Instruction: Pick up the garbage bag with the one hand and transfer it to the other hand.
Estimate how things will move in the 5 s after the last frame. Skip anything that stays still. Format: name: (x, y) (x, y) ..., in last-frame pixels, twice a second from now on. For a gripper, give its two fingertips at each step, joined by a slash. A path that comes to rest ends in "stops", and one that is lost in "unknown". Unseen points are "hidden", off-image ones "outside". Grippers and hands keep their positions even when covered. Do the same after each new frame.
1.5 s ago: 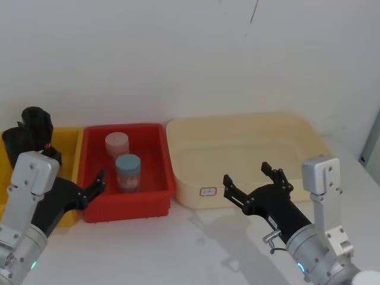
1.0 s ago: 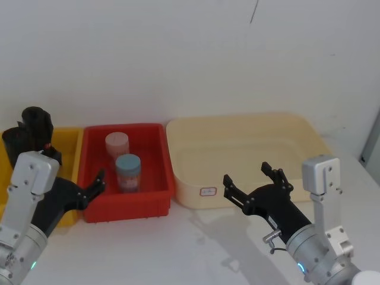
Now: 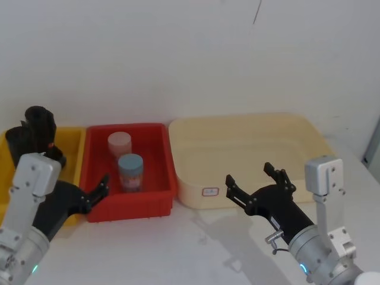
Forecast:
black garbage bag roll: (25, 163) (25, 163) (25, 163) (25, 163) (25, 163) (25, 163) (24, 164) (24, 164) (20, 148) (35, 129) (73, 128)
robot's left gripper: (67, 157)/(107, 174) (36, 174)/(79, 186) (23, 161)/(65, 171) (14, 155)/(57, 164) (7, 163)/(49, 170) (5, 158)/(46, 165) (14, 150)/(48, 157) (20, 151)/(42, 156) (16, 134)/(36, 140) (32, 109)/(52, 117) (75, 111)/(92, 118)
robot's right gripper: (226, 175)/(263, 162) (226, 175)/(263, 162) (226, 175)/(263, 162) (226, 175)/(263, 162) (226, 175)/(263, 162) (226, 175)/(263, 162) (226, 175)/(263, 162) (224, 173)/(261, 160) (210, 159)/(244, 143) (189, 163)/(219, 139) (180, 167)/(206, 141)

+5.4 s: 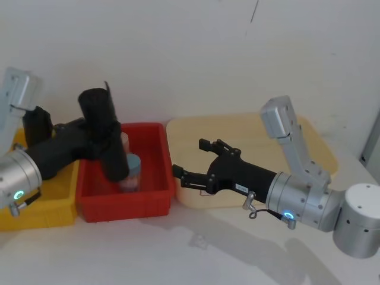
black garbage bag roll: (105, 134) (131, 136) (148, 138) (158, 141) (162, 144) (162, 144) (166, 138) (180, 124) (194, 125) (206, 147) (211, 156)
robot's left gripper: (107, 117)/(122, 124) (138, 119)/(150, 128) (153, 120)/(165, 129) (163, 124)/(174, 133) (167, 126)/(178, 135) (168, 126)/(181, 136) (161, 123)/(184, 141) (139, 115)/(166, 131) (101, 102)/(132, 115) (64, 105)/(101, 116) (46, 108)/(86, 118)
robot's right gripper: (172, 166)/(198, 141) (162, 175)/(186, 149) (158, 175)/(183, 149) (150, 169)/(176, 147) (140, 161)/(164, 146) (140, 156)/(155, 147) (145, 149)/(160, 140) (158, 134)/(173, 126) (179, 119)/(194, 112) (191, 115)/(218, 104) (195, 113)/(225, 103)

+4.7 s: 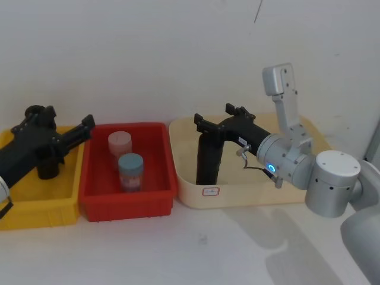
robot's left gripper: (54, 107)/(93, 117) (43, 108)/(83, 119) (40, 109)/(81, 119) stops
robot's right gripper: (193, 114)/(223, 103) (196, 113)/(226, 102) (184, 106)/(214, 93) (154, 121)/(182, 101) (121, 165)/(145, 135) (102, 171)/(126, 142) (96, 155)/(121, 130) (97, 159)/(119, 129) (99, 167)/(118, 136) (99, 158)/(122, 132) (101, 158)/(125, 134)

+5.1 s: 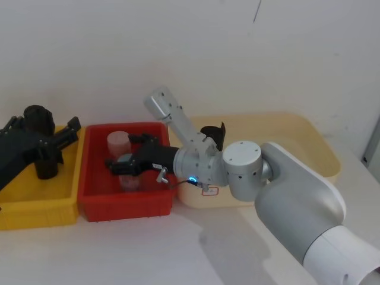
toothpick jar with blue lid: (128, 173) (128, 173) (128, 173) (133, 171) (138, 169) (135, 170) (133, 160) (131, 143) (129, 127) (163, 86) (190, 118)
robot's right gripper: (102, 160)/(125, 136) (104, 166)/(126, 141) (104, 164)/(127, 139) (112, 171)/(133, 145) (122, 166)/(143, 141) (122, 175)/(142, 149) (117, 180)/(133, 160) (117, 175)/(130, 158) (119, 126)/(135, 110) (155, 79)/(173, 64) (182, 77)/(200, 62)

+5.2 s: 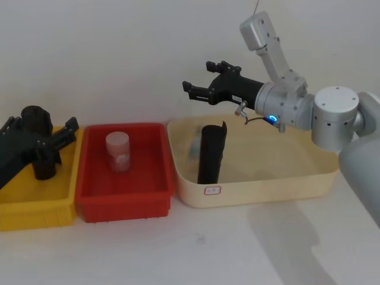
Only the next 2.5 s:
toothpick jar with blue lid: (197, 146) (227, 148) (245, 149) stops
robot's right gripper: (183, 81)/(205, 62) (186, 87)/(211, 64) (187, 88)/(211, 65) (185, 74)/(211, 53) (180, 37)/(211, 20) (183, 37)/(215, 18)

